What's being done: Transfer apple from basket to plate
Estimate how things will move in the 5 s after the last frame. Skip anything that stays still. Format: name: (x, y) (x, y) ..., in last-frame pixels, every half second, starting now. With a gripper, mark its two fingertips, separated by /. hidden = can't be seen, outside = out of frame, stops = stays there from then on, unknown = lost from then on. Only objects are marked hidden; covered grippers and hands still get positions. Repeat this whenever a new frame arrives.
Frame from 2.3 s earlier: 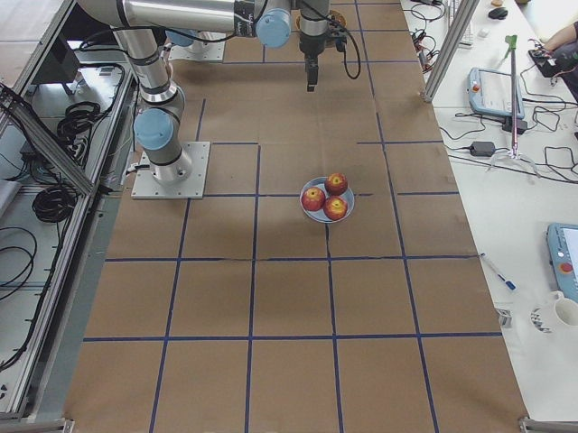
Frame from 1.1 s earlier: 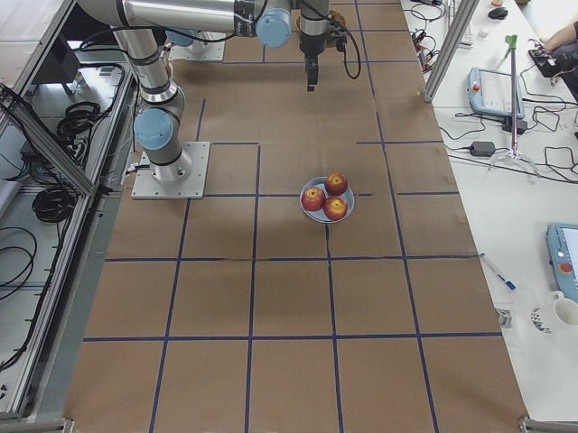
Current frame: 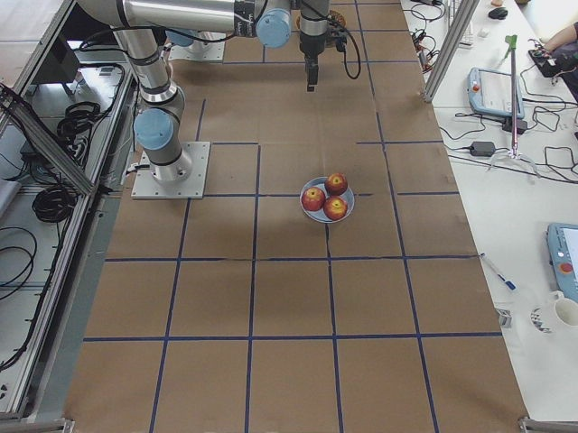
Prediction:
red-yellow apple: hidden hidden hidden hidden hidden hidden hidden hidden hidden (316, 61) (318, 74)
robot's left gripper: outside/(305, 3) (314, 2)/(311, 13) (321, 16)/(316, 27) (320, 18)/(316, 27) (319, 24)/(314, 33) (319, 26)/(316, 33) (323, 17)/(321, 23) (324, 16)/(322, 22) (318, 35)/(317, 42) (319, 61)/(317, 69) (321, 78)/(320, 86)

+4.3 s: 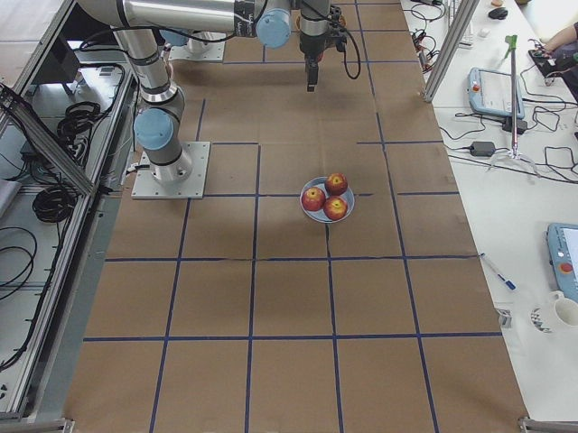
red-yellow apple: (315, 55) (317, 68) (320, 81) (321, 89) stops
robot's left gripper: (316, 49)/(315, 57) (321, 72)/(319, 80) (321, 82)/(320, 90) (321, 85)/(320, 93) (324, 77)/(322, 90) (327, 48)/(324, 61) outside/(313, 9) outside stops
robot's right gripper: (309, 73)/(310, 91) (309, 73)/(310, 91) (309, 73)/(310, 91) (309, 73)/(310, 91) (309, 73)/(310, 91) (309, 73)/(310, 91) (309, 73)/(311, 91) (316, 71)/(317, 88) (322, 59)/(321, 75) (325, 63)/(325, 78) (327, 75)/(327, 89)

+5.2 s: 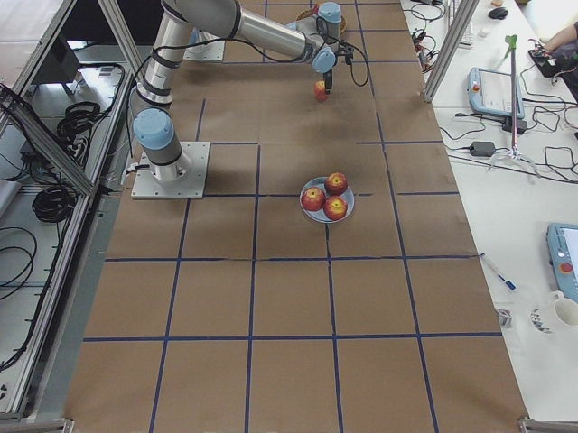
red-yellow apple: (322, 90) (322, 90) (322, 90) (324, 86) (332, 87) (337, 103) (335, 137) (333, 168) (332, 174) (331, 179) (330, 184)
robot's right gripper: (326, 79)/(327, 94) (323, 86)/(325, 100) (322, 90)/(323, 100) (325, 86)/(325, 95) (332, 81)/(332, 90) (341, 103)/(342, 113) (338, 142)/(341, 155) (332, 169)/(335, 182) (330, 181)/(333, 194) (329, 179)/(334, 196) (338, 165)/(345, 187)

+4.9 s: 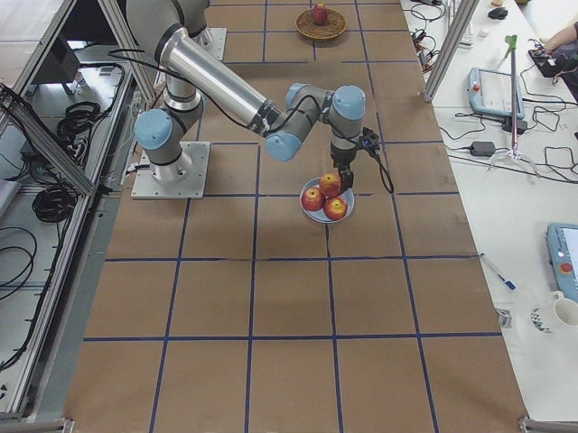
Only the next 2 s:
robot's right gripper: (337, 168)/(343, 190) (336, 127)/(344, 147) (315, 85)/(320, 104) (307, 73)/(310, 91) (302, 71)/(304, 90)

